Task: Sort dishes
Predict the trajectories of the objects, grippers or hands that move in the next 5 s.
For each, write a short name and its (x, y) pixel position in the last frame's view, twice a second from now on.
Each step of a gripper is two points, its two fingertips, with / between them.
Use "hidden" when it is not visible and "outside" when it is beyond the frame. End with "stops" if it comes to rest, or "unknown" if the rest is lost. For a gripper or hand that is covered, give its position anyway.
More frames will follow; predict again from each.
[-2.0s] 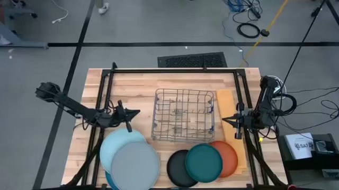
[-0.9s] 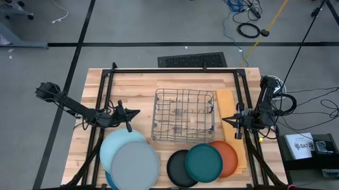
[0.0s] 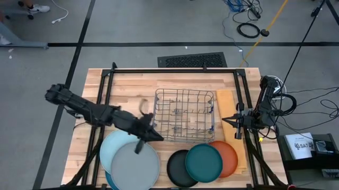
gray plate: (136, 167) (136, 167) (136, 167) (136, 167) (136, 167) (135, 168) (135, 168) (135, 168) (136, 167) (137, 160) (138, 152)
robot's left gripper: (164, 140)/(164, 140) (132, 151)/(132, 151) (123, 150)/(127, 159) (125, 145)/(130, 154) (126, 139)/(130, 149) (125, 140)/(129, 149) (128, 143)/(130, 149) (129, 144)/(129, 145) (127, 143)/(127, 143) (127, 136)/(127, 136) (128, 131)/(128, 131)

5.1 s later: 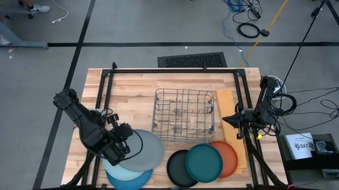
gray plate: (139, 150) (141, 146) (144, 156) (121, 183) (119, 189) stops
robot's left gripper: (129, 130)/(129, 130) (133, 129)/(133, 129) (145, 123)/(145, 123) (140, 133)/(141, 136) (132, 142)/(135, 148) (132, 148)/(134, 154) (129, 150)/(131, 156) (121, 154)/(124, 164) (116, 154)/(119, 164) (115, 144)/(117, 156) (112, 142)/(112, 154)
robot's right gripper: (223, 119)/(223, 118) (223, 119)/(223, 118) (223, 119)/(223, 118) (223, 119)/(223, 119) (224, 115)/(224, 115) (226, 111)/(226, 111) (226, 110)/(226, 110) (226, 112)/(227, 112) (230, 110)/(230, 110) (231, 108)/(230, 108) (227, 120)/(226, 112)

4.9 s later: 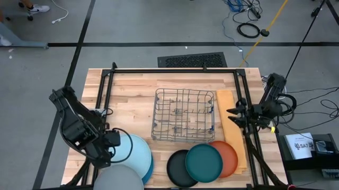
robot's left gripper: (112, 143)/(113, 154) (113, 139)/(111, 151) (110, 141)/(108, 152) (106, 144)/(104, 155) (105, 150)/(102, 162) (107, 156)/(103, 167) (108, 156)/(105, 167) stops
robot's right gripper: (228, 117)/(227, 111) (211, 135)/(212, 122) (180, 159)/(180, 146) (158, 181)/(155, 172) outside/(144, 188) outside outside outside outside outside outside

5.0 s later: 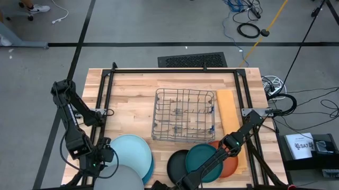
robot's left gripper: (110, 156)/(107, 166) (111, 155)/(108, 165) (111, 156)/(108, 166) (111, 158)/(107, 168) (111, 160)/(107, 169) (112, 161)/(108, 170) (112, 161)/(108, 170) (115, 158)/(112, 167) (118, 160)/(118, 160) stops
robot's right gripper: outside outside outside outside/(146, 189) outside/(146, 188) outside/(145, 187) outside/(145, 186) (137, 185)/(142, 180) (140, 176)/(140, 176) stops

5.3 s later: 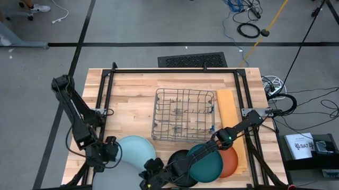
gray plate: (119, 185) (119, 184) (119, 183) (113, 183) (110, 174) (119, 155) (130, 134) (148, 117) (157, 112) (165, 108) (164, 113)
robot's left gripper: (116, 160)/(116, 160) (115, 160)/(115, 160) (115, 160)/(115, 160) (118, 158)/(117, 158) (119, 153)/(119, 153) (118, 132)/(118, 132) (110, 105)/(110, 105) (105, 90)/(105, 90) (105, 90)/(105, 90) (105, 92)/(105, 92) (106, 102)/(106, 102)
robot's right gripper: (138, 175)/(138, 174) (138, 172)/(138, 172) (138, 170)/(139, 170) (132, 168)/(132, 168) (132, 157)/(132, 157) (143, 138)/(143, 138) (156, 122)/(156, 122) (173, 109)/(173, 109) (190, 98)/(190, 98) (191, 97)/(191, 97) (187, 103)/(187, 103)

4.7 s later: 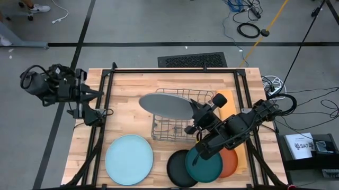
gray plate: (169, 106) (161, 118) (157, 121) (186, 107) (195, 106) (197, 109) (200, 109) (202, 112) (204, 115) (206, 117) (205, 118)
robot's left gripper: (106, 96)/(106, 96) (106, 105)/(106, 105) (115, 108)/(115, 108) (120, 104)/(120, 104) (133, 98)/(133, 98) (155, 89)/(155, 89) (167, 90)/(166, 96) (177, 93)/(174, 100) (185, 95)/(182, 101) (191, 101)/(186, 105) (192, 104)/(188, 108)
robot's right gripper: (190, 99)/(190, 99) (179, 108)/(179, 108) (171, 108)/(171, 108) (204, 88)/(204, 88) (209, 88)/(209, 88) (200, 88)/(200, 87) (199, 86)/(199, 86) (199, 86)/(199, 86) (199, 90)/(199, 90) (199, 93)/(199, 92) (197, 93)/(197, 92)

